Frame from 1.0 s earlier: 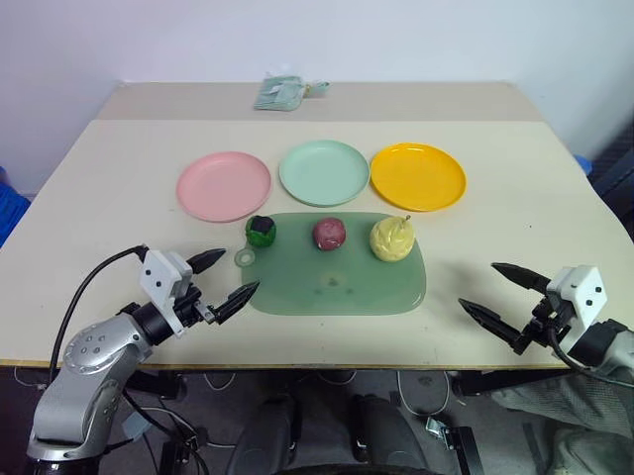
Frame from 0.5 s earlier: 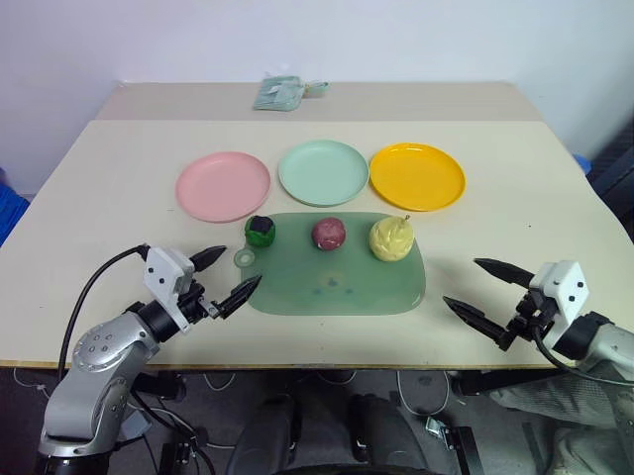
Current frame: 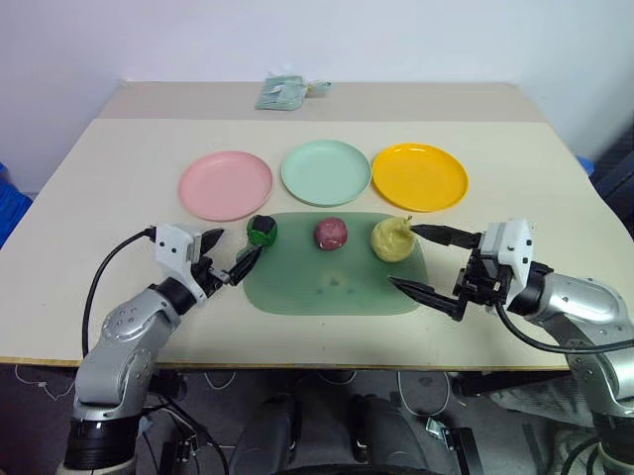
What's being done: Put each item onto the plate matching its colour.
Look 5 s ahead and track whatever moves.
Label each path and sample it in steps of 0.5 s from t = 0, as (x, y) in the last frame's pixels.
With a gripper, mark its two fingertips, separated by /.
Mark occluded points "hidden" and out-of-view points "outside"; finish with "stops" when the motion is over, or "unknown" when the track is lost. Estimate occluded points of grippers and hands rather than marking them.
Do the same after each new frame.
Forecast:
green fruit with dark top: (261, 231) (264, 230) (269, 226) (289, 209) (308, 191) (316, 184) (309, 183) stops
reddish-purple round fruit: (329, 234) (333, 234) (335, 234) (335, 234) (335, 234) (334, 234) (331, 234) (331, 234) (297, 210) (208, 185) hidden
left gripper: (225, 229)/(263, 246) (237, 216)/(274, 228) (252, 204)/(289, 211) (274, 193)/(305, 199) (295, 181)/(321, 186) (310, 182)/(340, 195) (328, 198)/(354, 225) (330, 219)/(348, 239) (291, 198)/(314, 212) (203, 177)/(231, 183) (235, 173)/(269, 187)
right gripper: (409, 228)/(387, 277) (408, 239)/(390, 291) (409, 242)/(392, 293) (414, 227)/(392, 276) (418, 211)/(392, 259) (419, 201)/(389, 247) (414, 198)/(383, 244) (419, 210)/(388, 256) (418, 203)/(386, 249) (410, 198)/(380, 243) (402, 193)/(372, 233)

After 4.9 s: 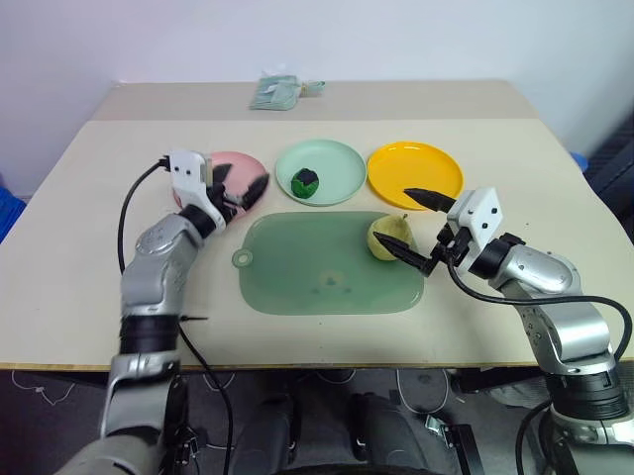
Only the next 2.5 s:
yellow pear: (389, 237) (384, 237) (379, 237) (402, 192) (415, 172) (418, 171)
left gripper: (233, 163)/(269, 173) (245, 212)/(269, 243) (258, 260)/(268, 313) (250, 237)/(274, 281) (241, 224)/(274, 260) (238, 223)/(272, 255)
right gripper: (403, 190)/(372, 232) (397, 203)/(370, 237) (390, 216)/(368, 241) (408, 175)/(384, 191) (434, 127)/(401, 147) (445, 143)/(409, 174)

